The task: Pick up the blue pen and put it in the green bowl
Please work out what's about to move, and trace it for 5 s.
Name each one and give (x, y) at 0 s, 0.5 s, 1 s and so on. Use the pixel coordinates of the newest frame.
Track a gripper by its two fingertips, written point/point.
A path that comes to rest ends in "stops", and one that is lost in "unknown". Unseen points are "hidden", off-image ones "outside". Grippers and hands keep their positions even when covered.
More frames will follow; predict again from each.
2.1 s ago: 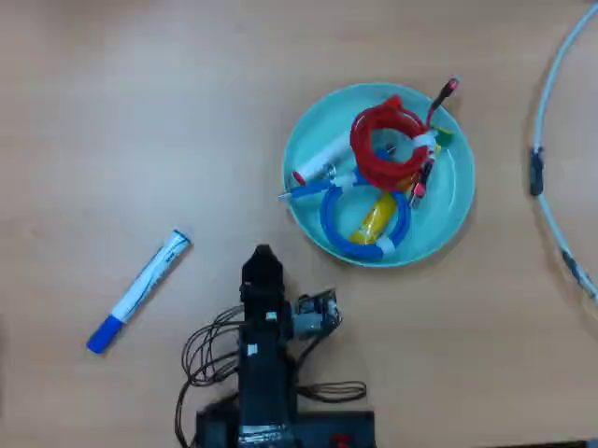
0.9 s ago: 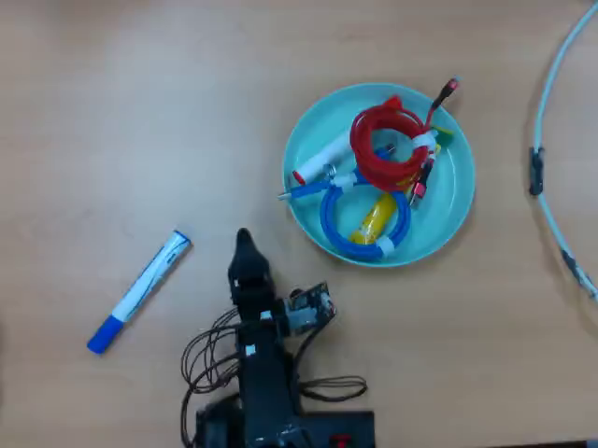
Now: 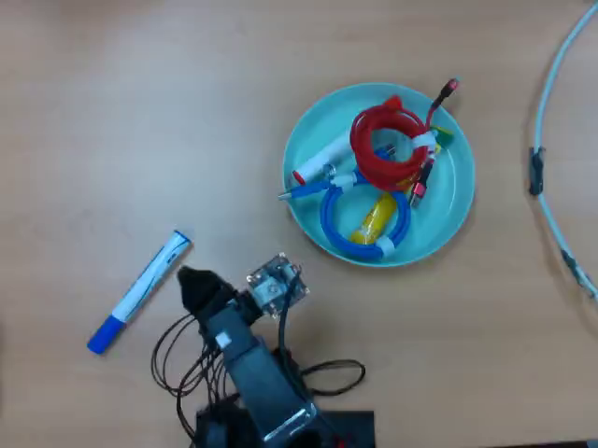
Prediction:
blue and white marker pen: (140, 292) (140, 292) (140, 292) (140, 292) (140, 292) (140, 292) (140, 292) (140, 292) (132, 286) (117, 279) (127, 287)
gripper: (174, 268)/(221, 305) (134, 286)/(195, 306) (125, 308)/(186, 317) (108, 305)/(165, 315) (87, 293)/(139, 314) (97, 286)/(142, 310) (108, 275)/(144, 306) (100, 271)/(137, 303) (107, 275)/(132, 299) (124, 294)/(127, 297) (118, 294)/(121, 296)

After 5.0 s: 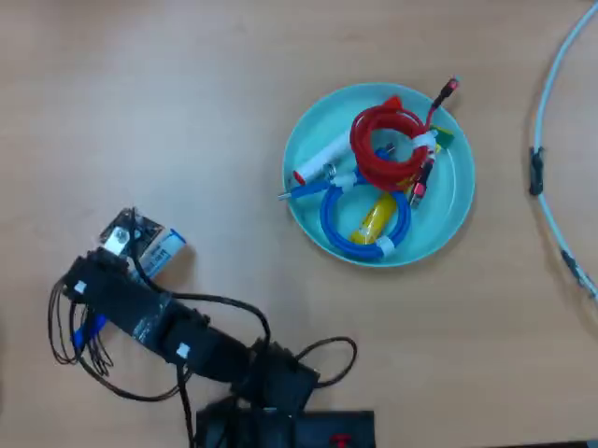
blue and white marker pen: (128, 287) (144, 256) (161, 224) (183, 181) (240, 172) (299, 175) (316, 175) (319, 168) (324, 167) (328, 157) (329, 156)
gripper: (117, 293)/(120, 295) (107, 277)/(111, 280) (131, 231)/(134, 234) (164, 158)/(166, 162) (227, 148)/(228, 152) (287, 152)/(287, 156) (305, 158)/(304, 162) (307, 151)/(306, 155) (313, 152)/(312, 156) (331, 139)/(329, 143) (335, 144)/(334, 148)

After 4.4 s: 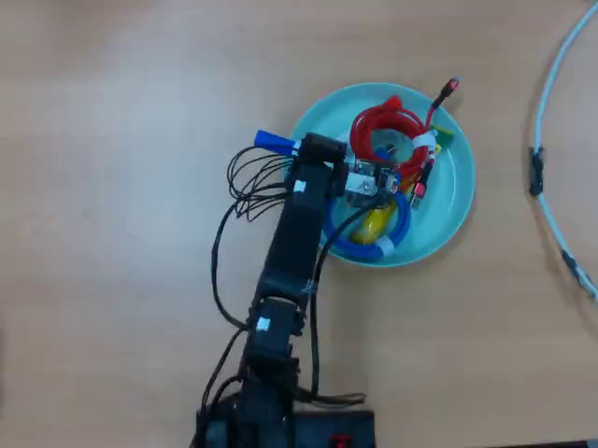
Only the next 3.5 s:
gripper: (321, 137)/(320, 141) (335, 145)/(334, 149) (337, 129)/(331, 146) (336, 109)/(321, 151) (291, 130)/(282, 178) (242, 183)/(242, 230) (249, 235)/(248, 278) (248, 252)/(251, 293)

